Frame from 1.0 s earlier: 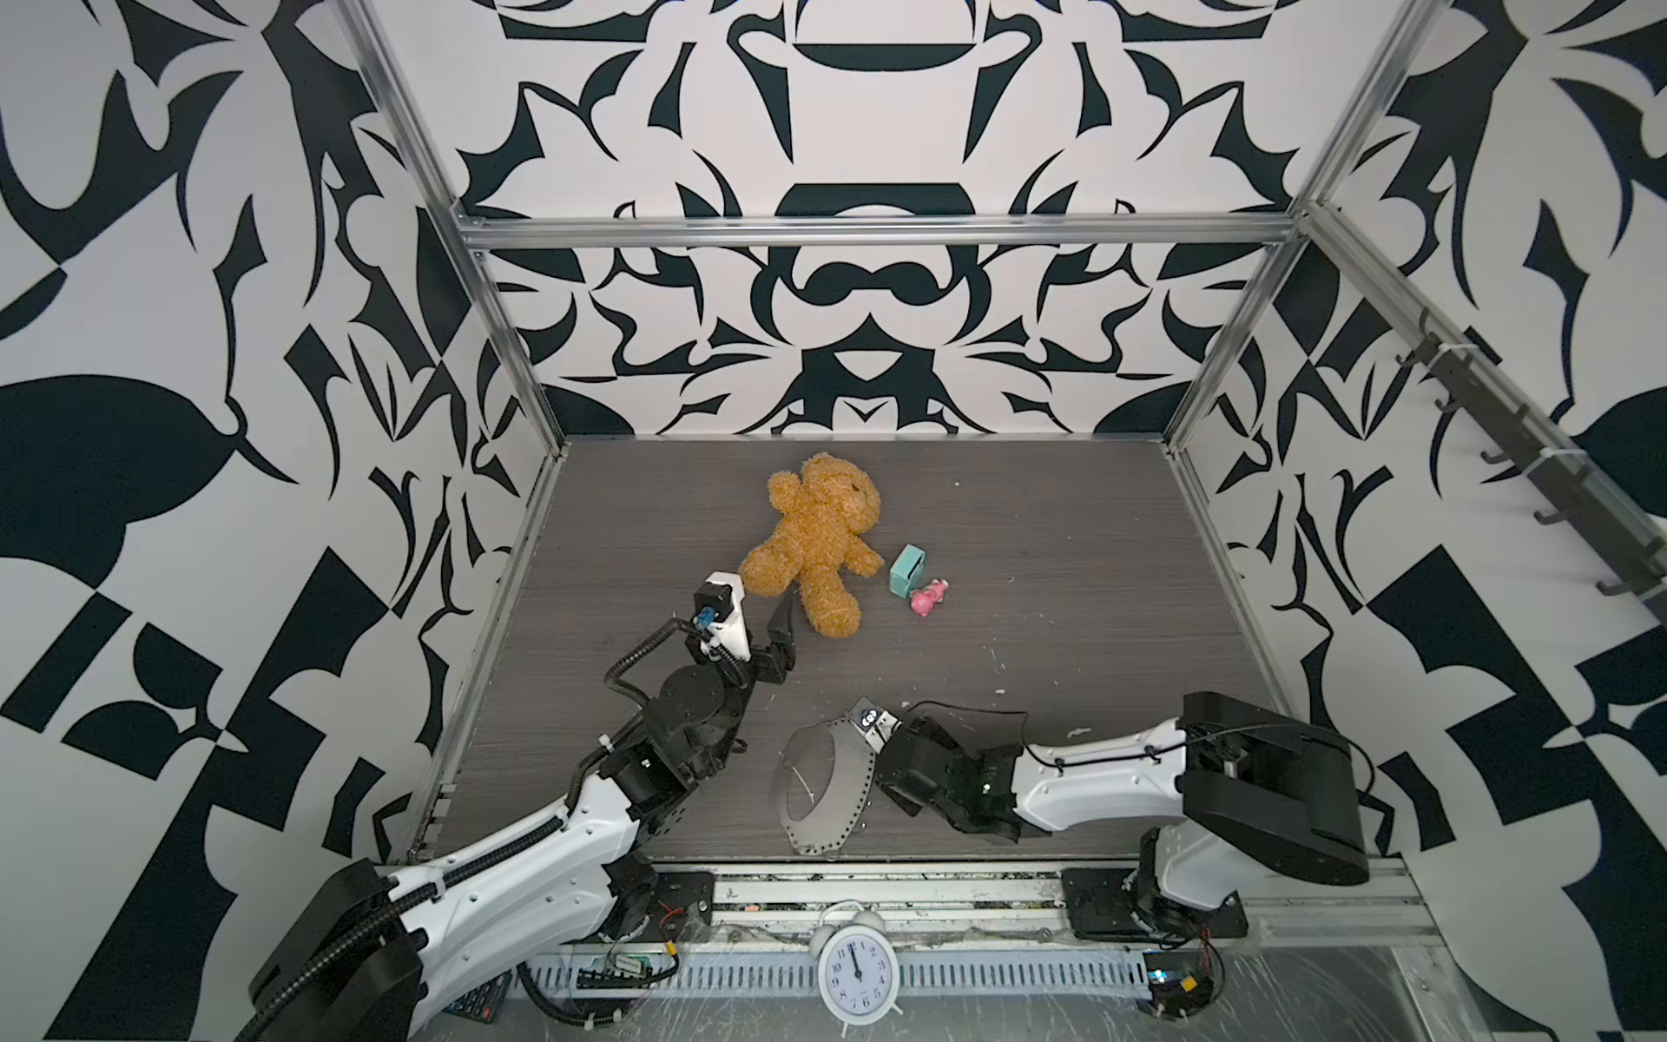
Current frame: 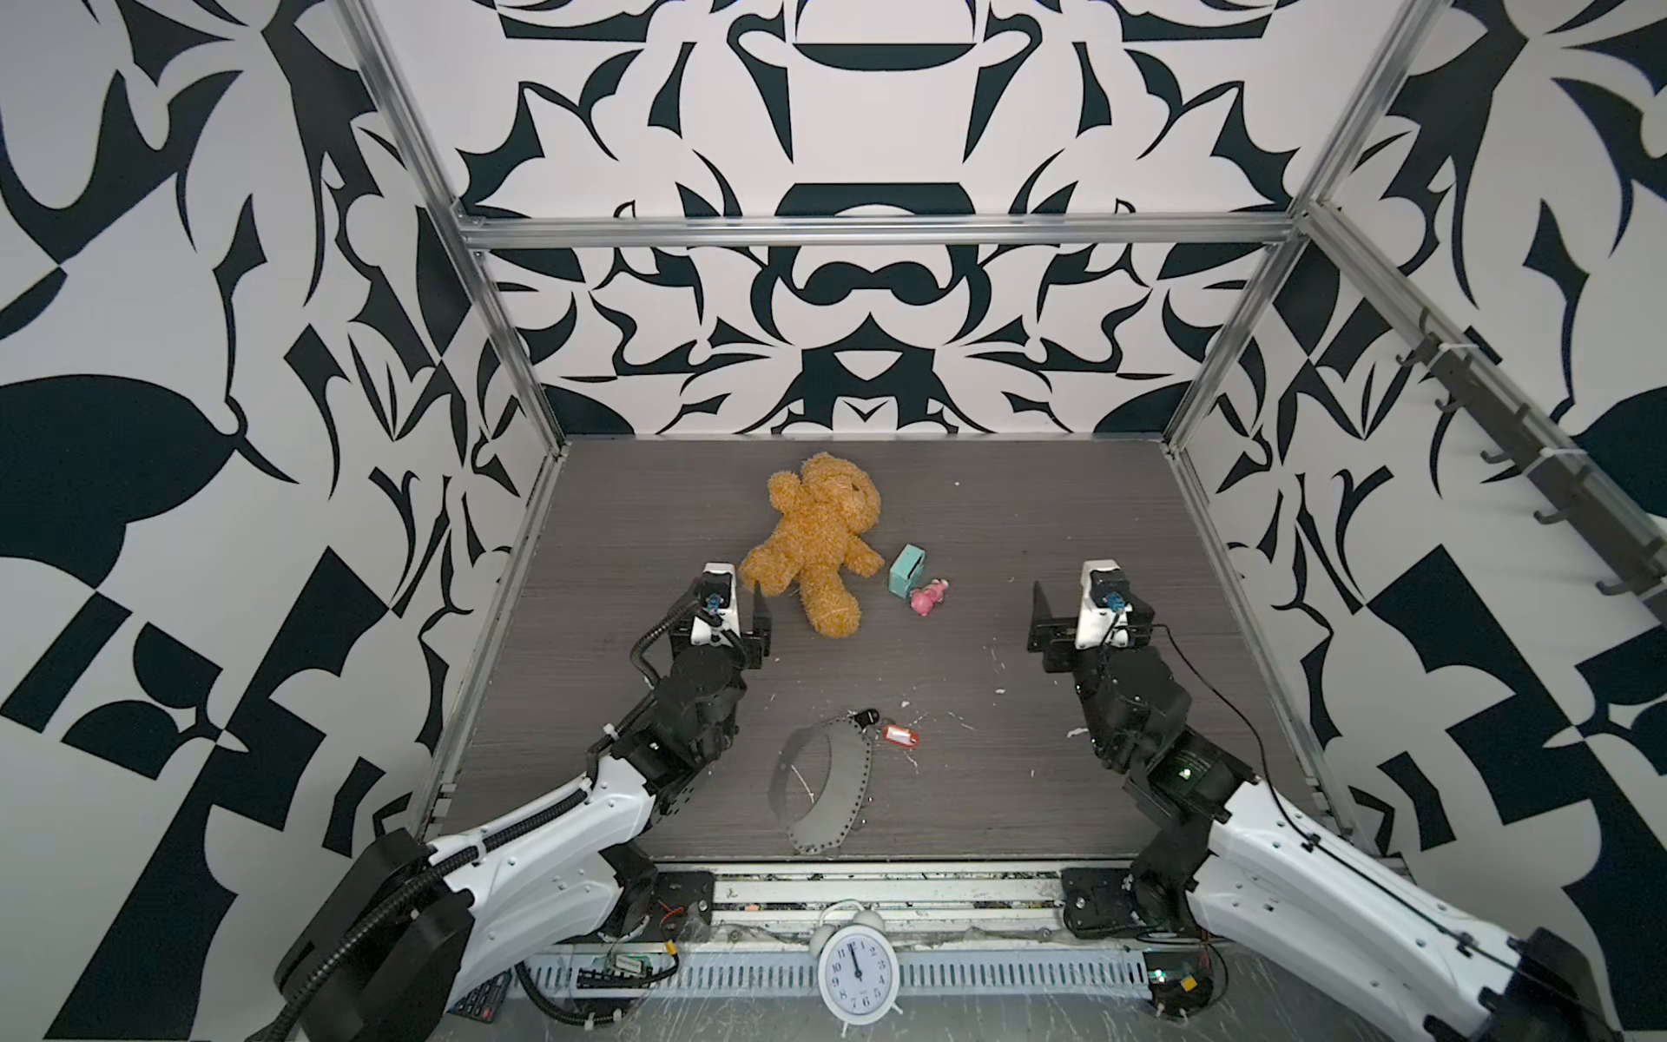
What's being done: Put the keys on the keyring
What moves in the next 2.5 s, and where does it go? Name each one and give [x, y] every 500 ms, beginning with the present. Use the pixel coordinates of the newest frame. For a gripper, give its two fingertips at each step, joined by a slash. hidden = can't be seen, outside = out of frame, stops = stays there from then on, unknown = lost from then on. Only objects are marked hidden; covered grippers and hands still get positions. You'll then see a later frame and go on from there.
robot's left gripper: [699, 581]/[754, 584] [630, 611]/[686, 604] [639, 590]/[700, 589] stops
robot's right gripper: [1035, 585]/[1101, 581] [1053, 631]/[1112, 623] [1041, 609]/[1099, 597] [1076, 614]/[1135, 619] [1073, 592]/[1138, 601] [1051, 595]/[1114, 595]

